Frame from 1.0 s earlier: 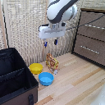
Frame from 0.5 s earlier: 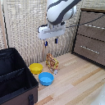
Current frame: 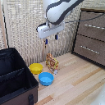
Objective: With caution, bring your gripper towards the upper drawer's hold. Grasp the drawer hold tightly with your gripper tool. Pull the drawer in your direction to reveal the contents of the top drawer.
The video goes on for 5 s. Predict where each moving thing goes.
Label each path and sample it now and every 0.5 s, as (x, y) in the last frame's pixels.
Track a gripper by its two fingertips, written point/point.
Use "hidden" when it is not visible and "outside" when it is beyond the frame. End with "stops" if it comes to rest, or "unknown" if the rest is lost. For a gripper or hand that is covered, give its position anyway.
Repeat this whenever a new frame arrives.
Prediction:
gripper: (56, 39)/(48, 42) (57, 37)/(48, 41) (58, 36)/(50, 42) (60, 35)/(52, 42) (59, 32)/(53, 40) (62, 33)/(57, 42) (65, 33)/(61, 43) (73, 25)/(68, 35) (83, 22)/(79, 32) (91, 22)/(88, 32) (98, 23)/(95, 33)

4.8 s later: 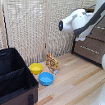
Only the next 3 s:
brown fabric drawer with silver handle: (93, 26) (93, 26) (93, 26) (92, 27) (91, 29) (90, 31) (88, 32)
gripper: (95, 23)/(92, 33) (102, 23)/(98, 33) (102, 26)/(100, 31) (100, 27)/(99, 29) (91, 30)/(91, 32) (84, 33)/(83, 35) (82, 33)/(81, 38)

